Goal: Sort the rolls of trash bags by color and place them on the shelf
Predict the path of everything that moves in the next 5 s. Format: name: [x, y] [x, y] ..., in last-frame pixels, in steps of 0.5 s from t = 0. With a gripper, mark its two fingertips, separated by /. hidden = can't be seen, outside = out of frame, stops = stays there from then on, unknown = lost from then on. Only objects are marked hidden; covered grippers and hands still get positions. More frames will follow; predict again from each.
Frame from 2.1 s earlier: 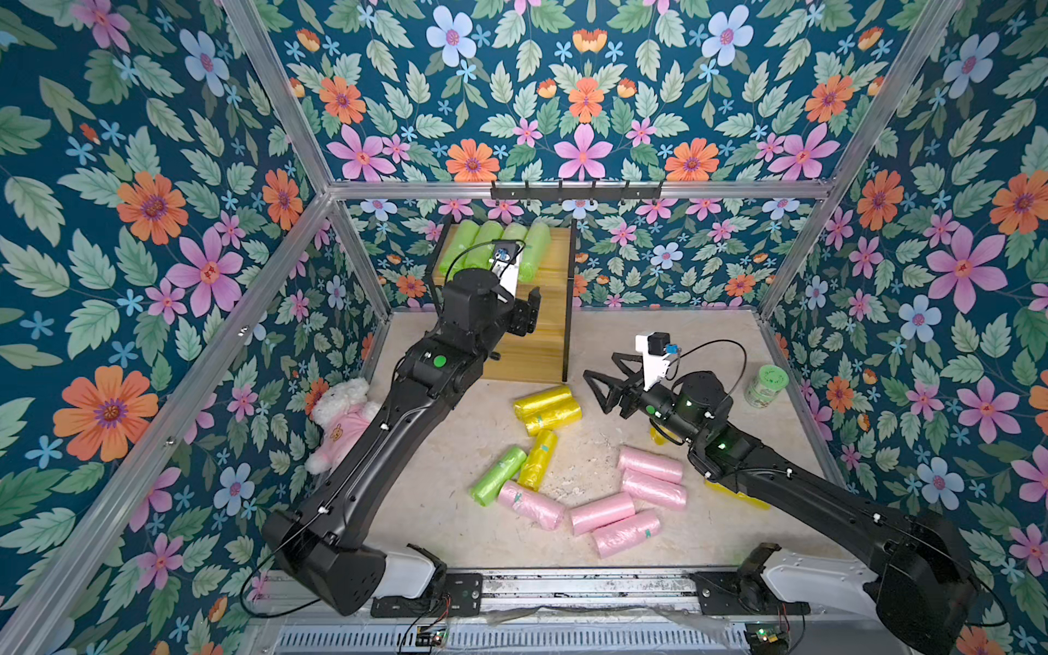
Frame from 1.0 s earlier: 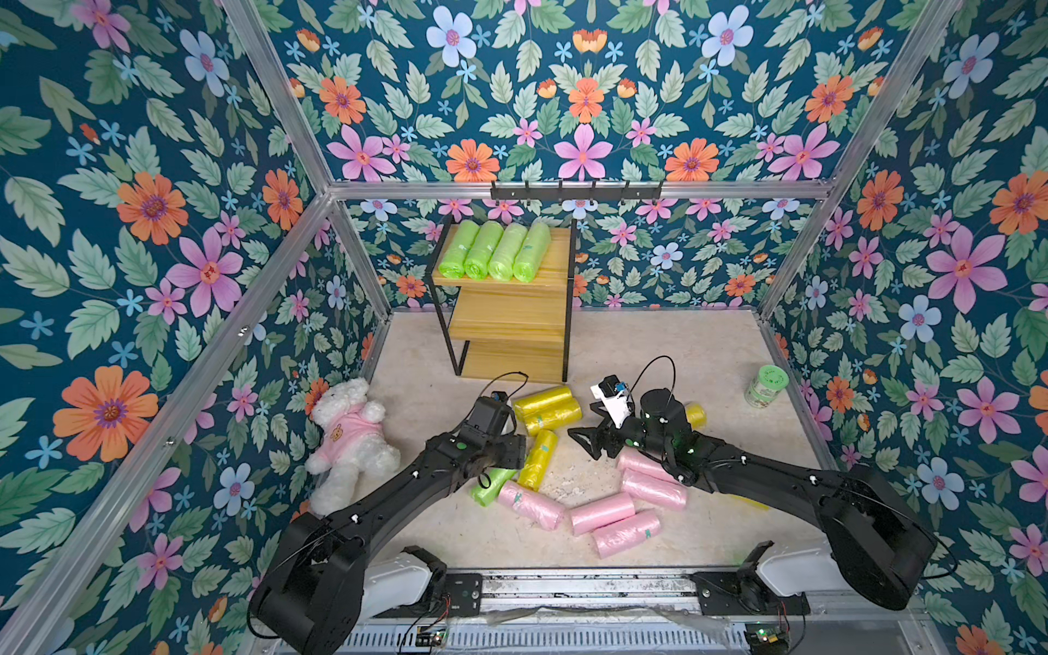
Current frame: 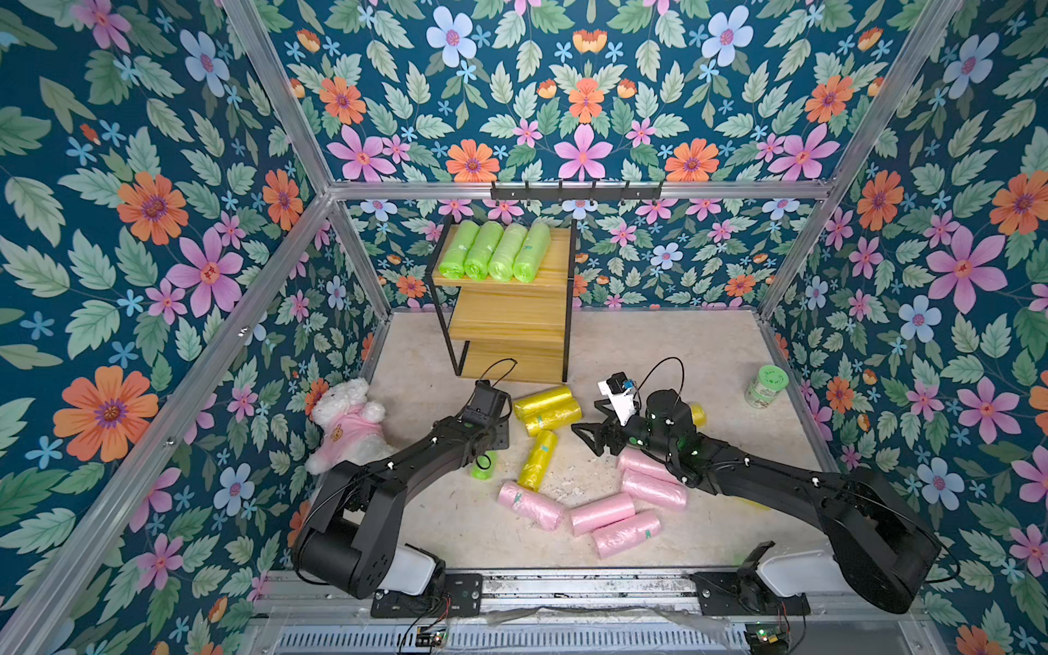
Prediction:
green trash bag roll: [488, 450] [491, 447] [493, 443] [503, 401] [529, 304] [550, 239] [559, 239] [559, 250] [555, 259] stops
left gripper: [478, 439]/[504, 444] [480, 438]/[506, 442] [480, 440]/[505, 444] [489, 402]/[514, 406] [513, 313]/[536, 317] [534, 251]/[559, 256] [546, 244]/[571, 248] [547, 245]/[574, 249] [540, 245]/[571, 248] [535, 263]/[566, 266] [535, 318]/[560, 322]
right gripper: [571, 426]/[596, 403] [574, 427]/[597, 404] [573, 425]/[598, 402] [581, 409]/[606, 388] [591, 388]/[615, 367] [596, 379]/[621, 358] [599, 382]/[623, 361] [602, 382]/[626, 362] [603, 384]/[628, 366] [606, 399]/[632, 383] [614, 431]/[635, 411]

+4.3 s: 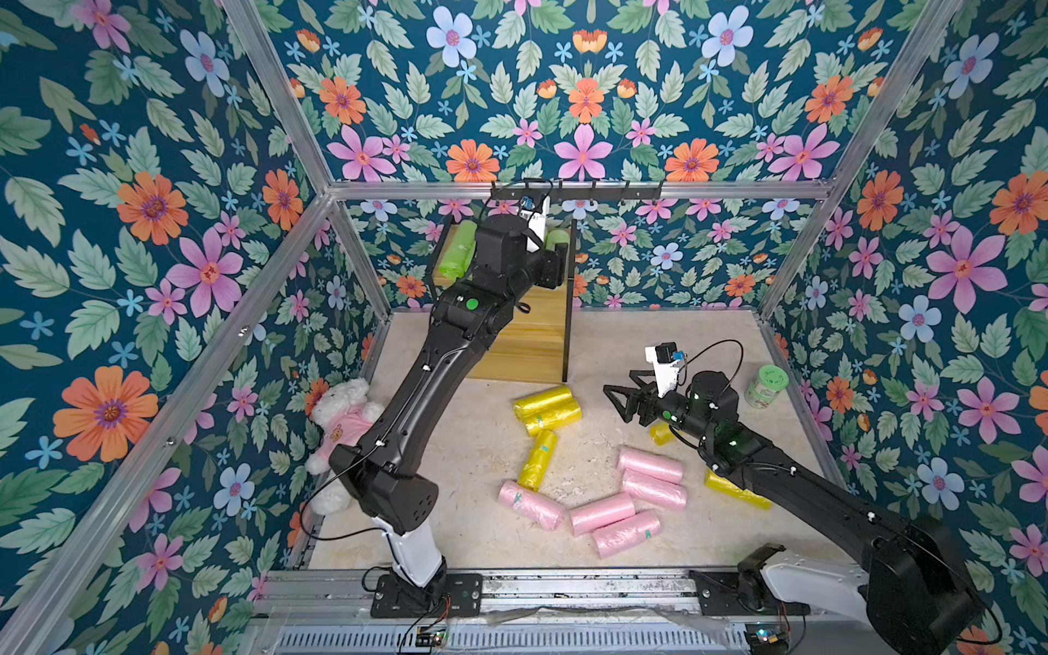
pink trash bag roll: [650, 463] [650, 463] [650, 463] [653, 463] [657, 462] [658, 462] [648, 439] [629, 398] [611, 372] [601, 361] [598, 360]
left gripper: [535, 241]/[568, 244] [535, 296]/[563, 300] [535, 352]/[557, 356] [538, 385]/[556, 390] [541, 386]/[559, 392] [542, 387]/[561, 393] [542, 391]/[561, 396] [558, 393]/[560, 410] [583, 388]/[568, 417] [595, 382]/[575, 416] [594, 382]/[575, 413]
right gripper: [603, 386]/[630, 372] [611, 419]/[634, 400] [619, 451]/[637, 428] [631, 460]/[646, 437] [637, 457]/[652, 436] [635, 461]/[653, 440] [632, 431]/[651, 418] [623, 382]/[641, 378] [611, 353]/[629, 353] [606, 341]/[624, 343] [606, 339]/[624, 344]

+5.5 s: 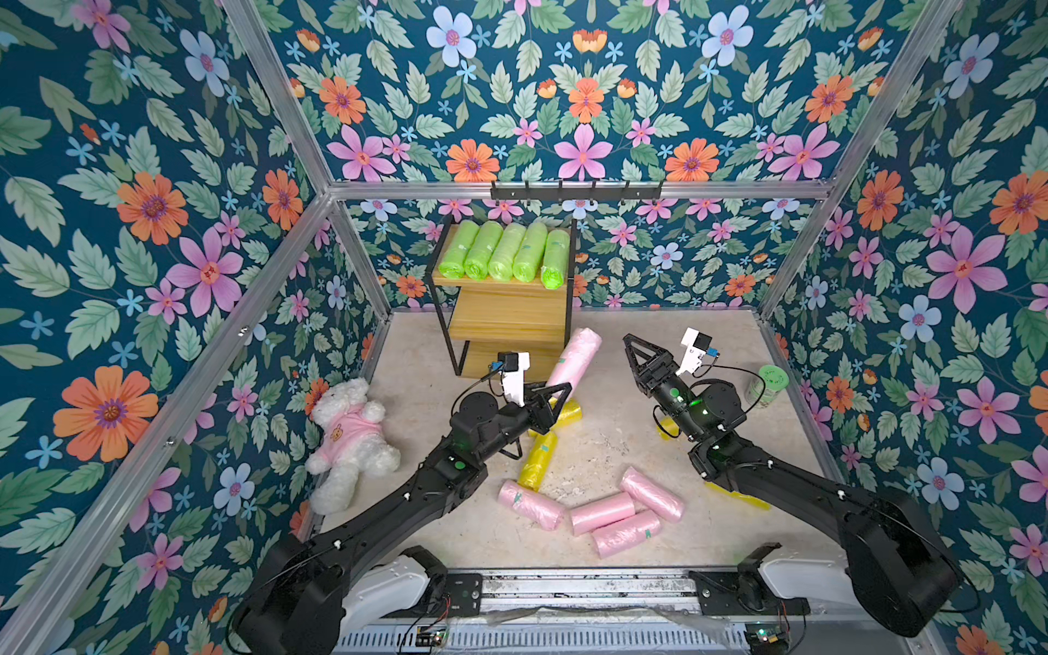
pink trash bag roll: [571, 364] [502, 340] [464, 325] [459, 318] stops
left gripper: [570, 385]/[553, 409] [493, 356]/[507, 365] [458, 333]/[486, 337] [458, 325]/[486, 331] [458, 323]/[487, 328] [456, 326]/[486, 332] [452, 335]/[481, 340] [447, 341]/[474, 345] [442, 338]/[468, 343] [451, 340]/[475, 344] [472, 355]/[492, 357]
right gripper: [624, 341]/[632, 336] [625, 345]/[646, 343] [626, 351]/[652, 348] [626, 353]/[652, 350] [625, 354]/[651, 351] [622, 354]/[649, 353] [618, 363]/[645, 362] [614, 375]/[641, 373] [613, 377]/[640, 375] [616, 398]/[641, 393] [622, 451]/[643, 436]

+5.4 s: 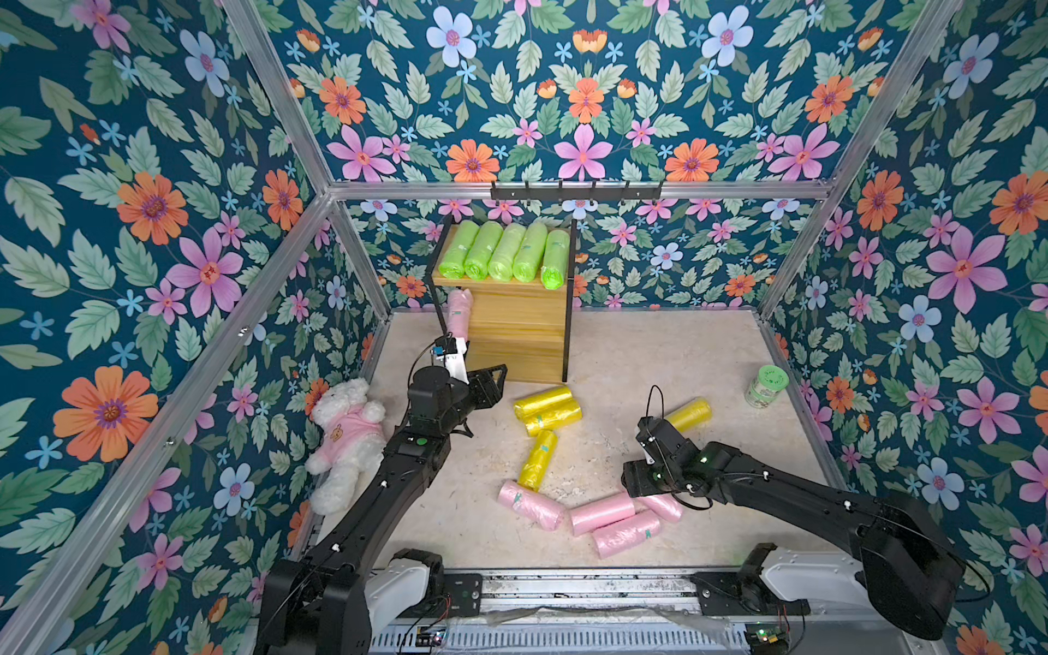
pink trash bag roll: [652, 495] [651, 483] [640, 447] [645, 445] [636, 425] [621, 395] [606, 369] [599, 359] [588, 362] [542, 363] [502, 345]
left gripper: [490, 367]/[506, 367] [498, 372]/[516, 370] [501, 372]/[519, 370] [507, 373]/[526, 371] [523, 375]/[529, 387] [549, 378]/[536, 407] [582, 381]/[563, 419] [596, 378]/[573, 417] [586, 378]/[566, 412] [544, 378]/[533, 403] [498, 360]/[511, 373]
right gripper: [627, 493]/[645, 472] [631, 475]/[650, 460] [627, 431]/[650, 424] [627, 434]/[650, 425] [620, 412]/[643, 405] [611, 375]/[633, 373] [604, 345]/[623, 348] [601, 334]/[621, 339] [605, 336]/[622, 339] [619, 346]/[630, 341] [621, 363]/[641, 361]

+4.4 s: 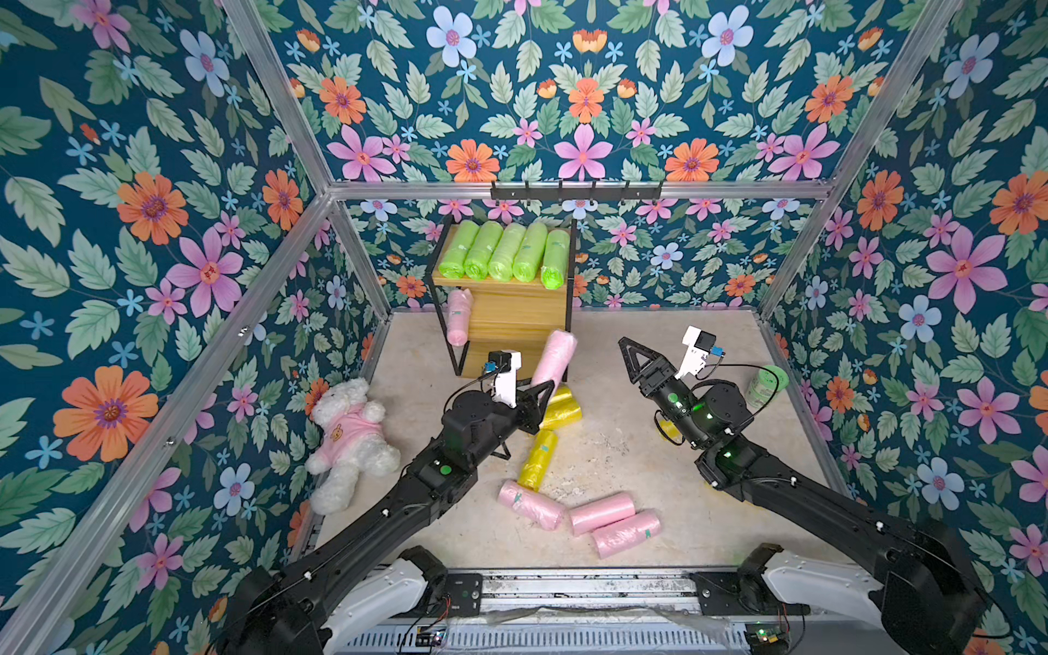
pink trash bag roll: [550, 367] [510, 349] [478, 332] [477, 322] stops
left gripper: [553, 382]/[537, 409] [507, 363]/[515, 379] [470, 346]/[498, 353] [470, 335]/[499, 341] [470, 331]/[500, 337] [472, 330]/[501, 337] [473, 327]/[503, 333] [472, 326]/[505, 333] [471, 340]/[504, 346] [485, 370]/[508, 373] [489, 397]/[507, 400]
right gripper: [619, 342]/[627, 337] [621, 360]/[639, 357] [621, 373]/[648, 373] [617, 372]/[643, 374] [615, 375]/[641, 375] [617, 377]/[644, 377] [617, 379]/[643, 379] [616, 382]/[642, 383] [611, 395]/[637, 395] [586, 448]/[611, 438] [561, 493]/[584, 477]

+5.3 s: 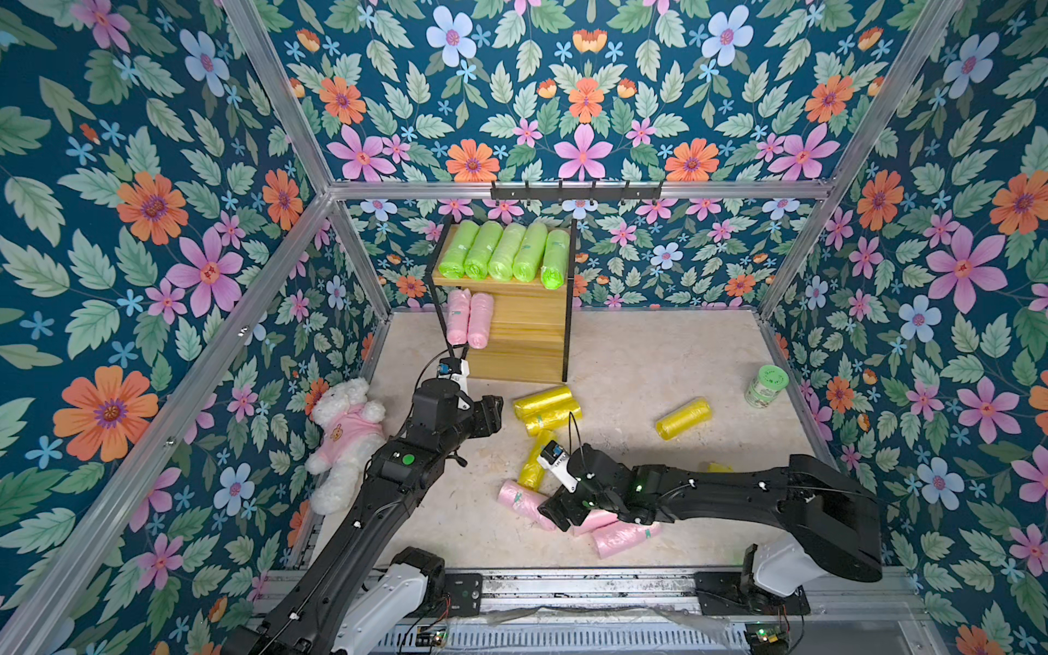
pink trash bag roll: [530, 504] [530, 504] [535, 444] [547, 395] [567, 394] [571, 412] [567, 424] [565, 424] [562, 421] [521, 368] [505, 336]
left gripper: [485, 398]/[503, 400] [481, 393]/[499, 396] [497, 380]/[494, 404] [513, 361]/[498, 397] [535, 379]/[508, 412] [551, 406]/[517, 429] [553, 414]/[521, 432] [555, 418]/[521, 435] [553, 418]/[521, 434] [517, 367]/[504, 391] [496, 339]/[506, 350]
right gripper: [539, 511]/[558, 491] [534, 517]/[550, 498] [538, 460]/[559, 446] [549, 413]/[571, 402] [571, 413]/[592, 398] [577, 431]/[596, 410] [575, 440]/[593, 418] [571, 440]/[590, 418] [568, 439]/[588, 404] [579, 426]/[602, 395] [582, 421]/[607, 390]

